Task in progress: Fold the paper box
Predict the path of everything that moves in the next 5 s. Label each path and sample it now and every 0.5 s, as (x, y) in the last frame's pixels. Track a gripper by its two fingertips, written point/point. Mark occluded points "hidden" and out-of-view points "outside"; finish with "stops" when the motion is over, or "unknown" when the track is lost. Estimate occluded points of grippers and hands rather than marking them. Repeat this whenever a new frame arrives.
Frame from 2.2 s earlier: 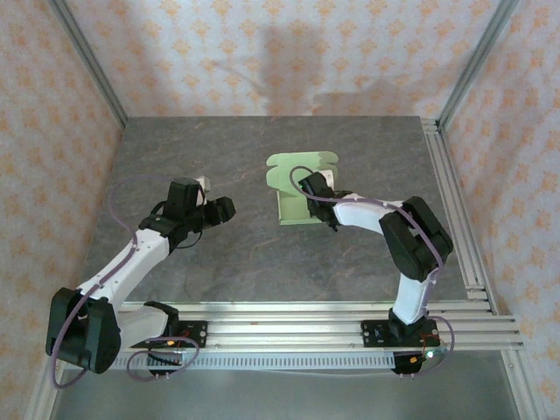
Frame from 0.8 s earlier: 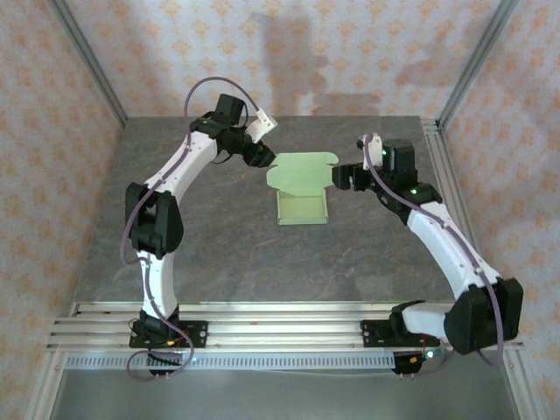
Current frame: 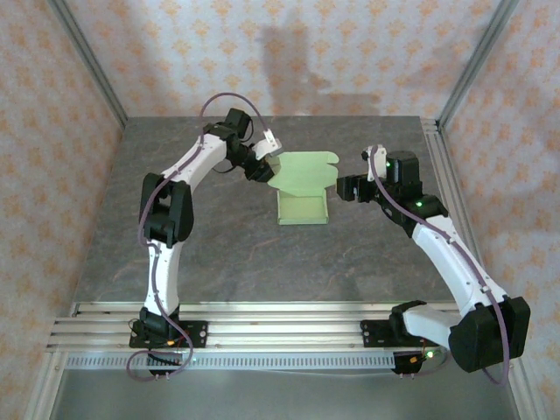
light green paper box: (303, 186) (303, 186) (303, 185) (302, 186) (299, 194) (297, 201) (296, 199) (295, 192) (298, 181) (303, 174) (306, 172)
robot's left gripper: (271, 171)/(274, 176) (273, 171)/(274, 174) (274, 171)/(275, 174) (274, 171)/(274, 171) (272, 181)/(272, 181) (271, 182)/(271, 182) (270, 182)/(270, 182) (270, 179)/(270, 179) (276, 158)/(276, 158) (282, 155)/(282, 155) (283, 157)/(283, 157)
robot's right gripper: (340, 181)/(363, 176) (340, 182)/(363, 178) (339, 183)/(362, 179) (338, 184)/(361, 180) (330, 179)/(347, 167) (328, 194)/(332, 188) (329, 192)/(329, 192) (326, 191)/(326, 191) (327, 174)/(327, 174) (330, 167)/(330, 167) (332, 166)/(333, 166)

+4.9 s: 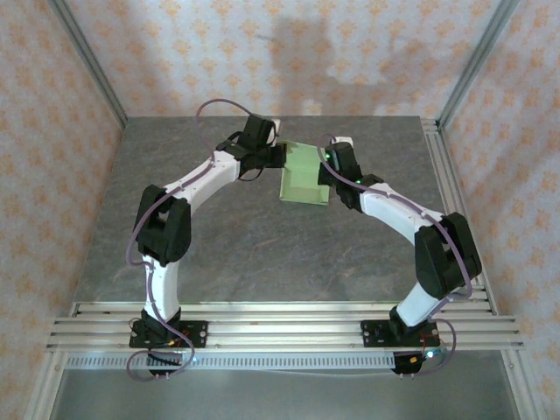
light green paper box: (305, 172) (308, 170) (306, 182) (305, 189) (305, 190) (304, 191) (304, 191) (303, 193) (301, 196) (299, 199) (298, 202)
robot's left gripper: (282, 156)/(282, 156) (279, 167)/(279, 167) (277, 176)/(277, 176) (276, 180)/(276, 180) (274, 181)/(274, 181) (274, 181)/(274, 181) (274, 181)/(274, 181) (273, 180)/(274, 180) (272, 180)/(272, 180) (271, 184)/(271, 184) (271, 187)/(271, 187)
robot's right gripper: (332, 166)/(332, 166) (336, 166)/(359, 168) (328, 181)/(342, 180) (325, 198)/(328, 198) (324, 200)/(327, 199) (327, 200)/(328, 200) (327, 201)/(327, 201) (322, 202)/(325, 201) (313, 194)/(336, 192) (324, 187)/(346, 182) (323, 181)/(337, 172)

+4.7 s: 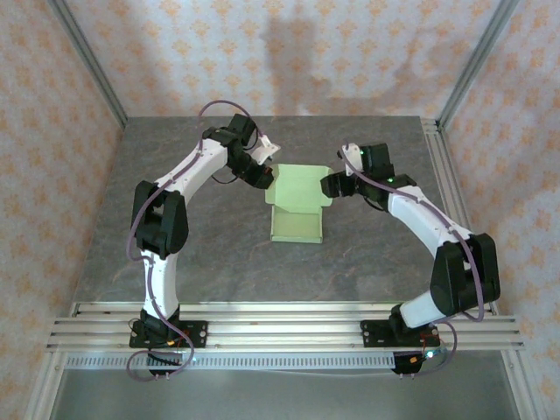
light green paper box: (298, 200) (298, 203) (297, 202) (298, 199) (296, 184) (297, 176) (298, 175) (301, 178) (299, 182) (298, 187) (296, 189)
robot's left gripper: (271, 185)/(271, 185) (271, 187)/(272, 187) (270, 187)/(270, 187) (271, 185)/(271, 185) (269, 165)/(269, 165) (273, 160)/(273, 160) (278, 157)/(278, 157) (280, 163)/(281, 163) (279, 169)/(279, 169) (278, 173)/(278, 173) (277, 176)/(277, 176)
robot's right gripper: (324, 184)/(345, 177) (324, 184)/(335, 176) (326, 190)/(327, 190) (327, 187)/(327, 187) (323, 172)/(323, 172) (324, 165)/(324, 165) (326, 163)/(326, 163) (326, 169)/(326, 169) (325, 174)/(325, 174) (323, 179)/(323, 179) (323, 181)/(323, 181)

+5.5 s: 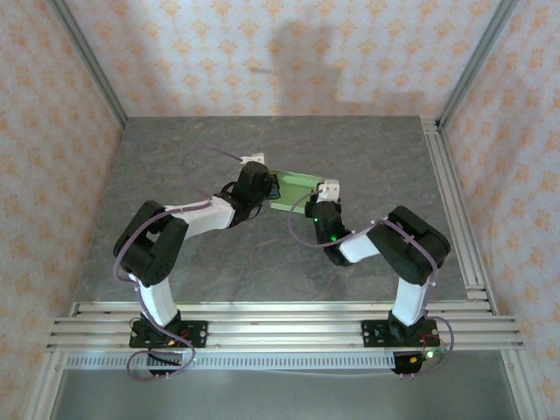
light green paper box: (295, 192) (298, 188) (298, 190) (300, 191) (298, 193) (298, 193) (300, 194) (304, 195) stops
robot's left gripper: (275, 180)/(275, 180) (274, 181)/(275, 181) (274, 181)/(275, 181) (276, 182)/(276, 182) (274, 188)/(280, 188) (261, 195)/(289, 198) (270, 185)/(297, 185) (263, 189)/(281, 184) (276, 194)/(284, 192) (281, 193)/(284, 193) (281, 193)/(282, 193)
robot's right gripper: (318, 188)/(321, 188) (309, 193)/(337, 192) (319, 159)/(346, 163) (321, 151)/(344, 159) (316, 169)/(338, 176) (315, 172)/(338, 180) (313, 182)/(340, 189) (319, 190)/(336, 193) (318, 191)/(334, 194) (322, 182)/(341, 190) (323, 179)/(339, 189)

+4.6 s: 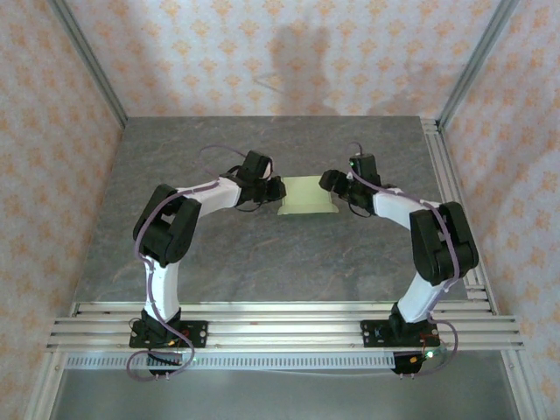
light green paper box: (307, 195) (306, 193) (305, 192) (304, 191) (304, 190) (304, 190) (307, 177) (306, 171) (304, 169) (301, 180) (290, 193)
robot's left gripper: (281, 193)/(283, 193) (281, 193)/(281, 193) (280, 193)/(280, 193) (278, 193)/(278, 193) (278, 193)/(278, 193) (274, 196)/(280, 194) (263, 185)/(283, 175) (275, 182)/(285, 166) (283, 173)/(286, 165) (281, 185)/(284, 178) (267, 202)/(270, 194)
robot's right gripper: (324, 181)/(342, 190) (324, 179)/(339, 189) (318, 181)/(329, 191) (319, 179)/(328, 188) (318, 181)/(329, 191) (319, 180)/(325, 186) (327, 167)/(332, 173) (325, 162)/(329, 169) (324, 161)/(328, 169) (327, 158)/(335, 175) (322, 178)/(348, 164)

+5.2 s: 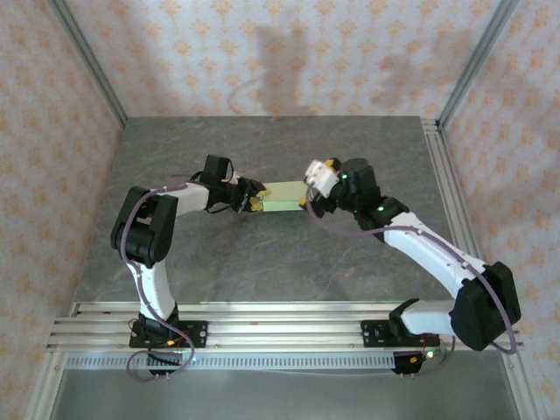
light green paper box: (285, 196) (281, 199) (281, 197) (282, 196) (283, 197) (287, 201) (294, 201) (303, 210) (309, 213) (312, 220) (312, 221)
robot's left gripper: (265, 202)/(268, 194) (260, 204)/(264, 196) (260, 204)/(264, 196) (260, 202)/(263, 193) (257, 207)/(265, 189) (216, 191)/(237, 174) (211, 163)/(240, 174) (233, 169)/(252, 195) (256, 190)/(265, 220) (277, 200)/(278, 231) (287, 206)/(285, 231)
robot's right gripper: (304, 197)/(323, 169) (293, 216)/(296, 185) (288, 210)/(289, 184) (289, 205)/(288, 192) (290, 204)/(290, 195) (295, 208)/(296, 198) (303, 209)/(305, 199) (312, 219)/(314, 209) (316, 222)/(318, 212) (316, 231)/(318, 220) (314, 233)/(316, 222)

